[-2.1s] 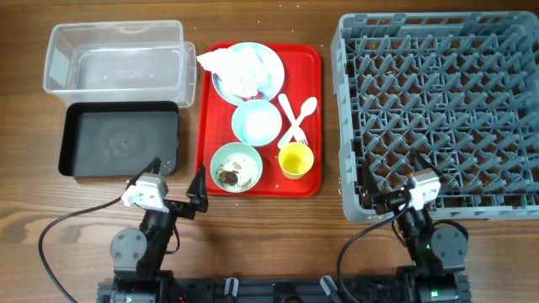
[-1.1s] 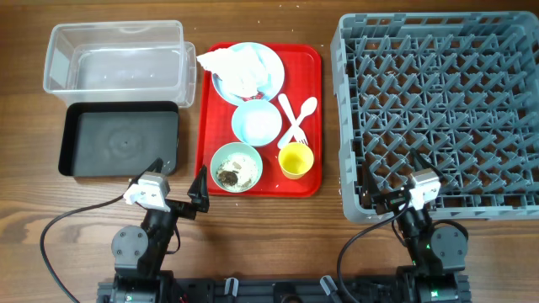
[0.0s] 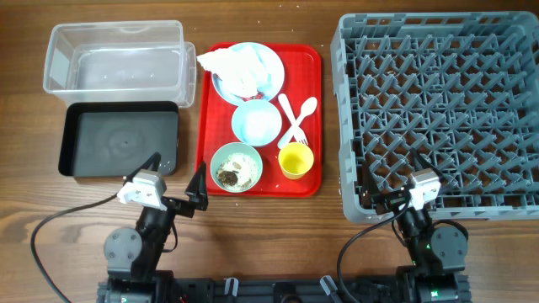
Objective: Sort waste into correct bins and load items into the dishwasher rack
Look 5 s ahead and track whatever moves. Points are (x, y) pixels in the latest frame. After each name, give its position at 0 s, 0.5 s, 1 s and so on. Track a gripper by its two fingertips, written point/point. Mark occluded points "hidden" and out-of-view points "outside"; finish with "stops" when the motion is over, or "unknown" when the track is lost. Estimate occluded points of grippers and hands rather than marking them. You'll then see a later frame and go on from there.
crumpled white napkin: (235, 71) (235, 71) (235, 71) (235, 71) hidden hidden (136, 68) (134, 68) stops
red wrapper: (253, 96) (253, 96) (253, 96) (252, 95) (249, 93) (216, 53) (158, 50) hidden hidden (105, 85) (105, 85)
robot's left gripper: (160, 154)/(203, 163) (158, 91)/(204, 92) (223, 52)/(264, 52) (229, 70)/(265, 62) (235, 84)/(259, 79) (237, 56)/(237, 56) (136, 47)/(152, 36) (120, 65)/(152, 47) (218, 130)/(254, 130) (248, 163)/(271, 161) (257, 164)/(270, 163)

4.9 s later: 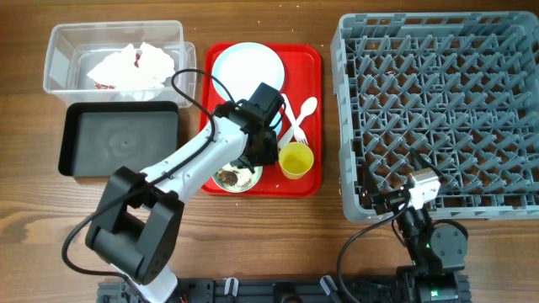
green bowl: (236, 167) (233, 169) (209, 153) (153, 127) (131, 115) (129, 112) (158, 133) (212, 152) (226, 163) stops
rice and food scraps: (236, 172) (234, 174) (210, 157) (147, 140) (130, 144) stops
robot's left gripper: (255, 162)/(270, 160) (260, 170)/(261, 170) (248, 150)/(248, 150) (149, 108)/(149, 108) (115, 101)/(115, 101) (113, 98)/(113, 98) (157, 102)/(157, 101) (240, 150)/(240, 150) (243, 160)/(262, 161) (248, 137)/(274, 138) (233, 124)/(262, 122)

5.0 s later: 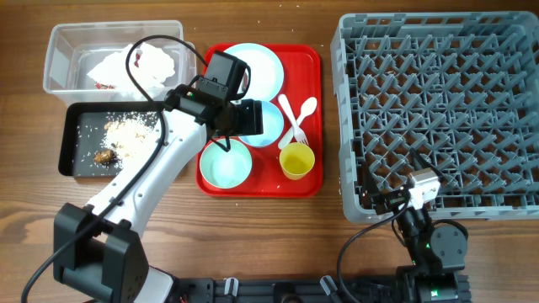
yellow cup: (296, 160) (296, 160) (299, 159) (305, 150) (308, 130) (312, 111) (309, 111) (303, 83) (312, 81) (350, 75) (377, 102)
robot's left gripper: (233, 124)/(262, 122) (262, 141)/(290, 143) (279, 154)/(294, 157) (287, 153)/(291, 154) (294, 136)/(294, 136) (292, 118)/(292, 118) (291, 114)/(291, 114) (282, 87)/(282, 87) (284, 87)/(284, 87) (279, 91)/(288, 83) (244, 102)/(266, 92)
robot's right gripper: (365, 163)/(410, 150) (365, 163)/(410, 150) (365, 163)/(410, 150) (365, 162)/(410, 150) (377, 166)/(416, 143) (338, 145)/(357, 99) (322, 118)/(316, 106) (316, 91)/(317, 81) (302, 91)/(303, 84) (356, 72)/(358, 72) (375, 107)/(395, 113)

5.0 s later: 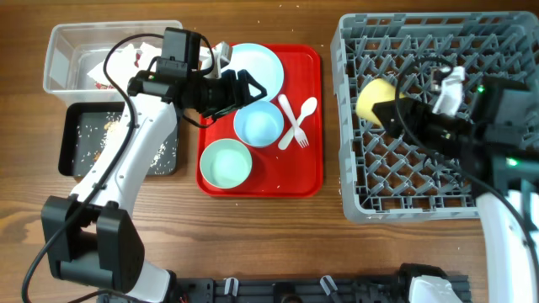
yellow cup: (377, 102) (382, 167) (381, 159) (372, 163) stops
light blue bowl: (259, 124) (259, 124) (259, 124) (259, 124) (259, 124) (259, 124) (261, 124) (269, 128) (273, 129) (269, 129) (313, 95)
robot's left gripper: (244, 102)/(266, 92) (229, 116)/(255, 109) (228, 116)/(255, 109) (228, 116)/(255, 109) (223, 113)/(251, 107) (178, 100)/(216, 88) (155, 106)/(194, 90) stops
robot's right gripper: (375, 107)/(395, 113) (374, 163)/(402, 170) (373, 156)/(401, 162) (362, 157)/(402, 164) (327, 75)/(364, 81) (263, 100)/(294, 101) (271, 126)/(282, 127) (270, 130)/(291, 131) (284, 131)/(303, 131) (292, 132)/(293, 132) (290, 121)/(290, 121)

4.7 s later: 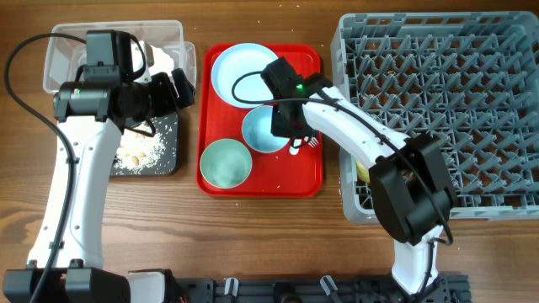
green bowl: (226, 163) (225, 164) (225, 165) (225, 165) (225, 165) (225, 165) (225, 165) (225, 165) (254, 150) (327, 112) (397, 78)
light blue bowl: (267, 129) (343, 72) (391, 36) (393, 33) (392, 35) (365, 50) (360, 49) stops
robot's right gripper: (291, 131)/(292, 131) (326, 79)/(327, 79) (422, 51)/(423, 51) (418, 9)/(419, 9) (397, 23)/(398, 22) (357, 38)/(376, 13) (312, 64)/(345, 35) (244, 137)/(264, 136) (251, 157)/(252, 157) (412, 91)/(412, 91) (405, 64)/(405, 64)

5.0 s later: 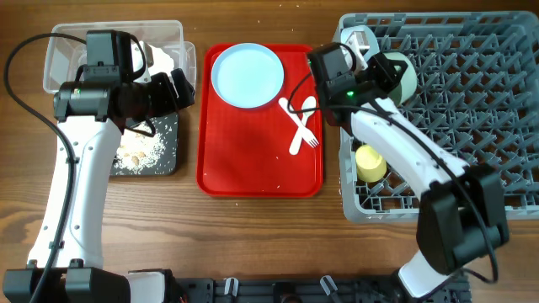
green bowl: (397, 78) (386, 89) (376, 101) (367, 109) stops
light blue plate: (248, 76) (248, 76) (248, 76) (248, 76) (248, 76) (248, 76) (247, 78) (244, 91) (345, 62) (408, 63) (412, 70)
robot's right gripper: (405, 64)/(405, 64) (392, 70)/(396, 65) (356, 75)/(371, 49) (339, 76)/(372, 47) (248, 118)/(286, 111) (251, 78)/(290, 79) (269, 89)/(282, 90) (280, 89)/(280, 89) (406, 28)/(407, 28) (469, 28)/(470, 28) (428, 35)/(468, 18)

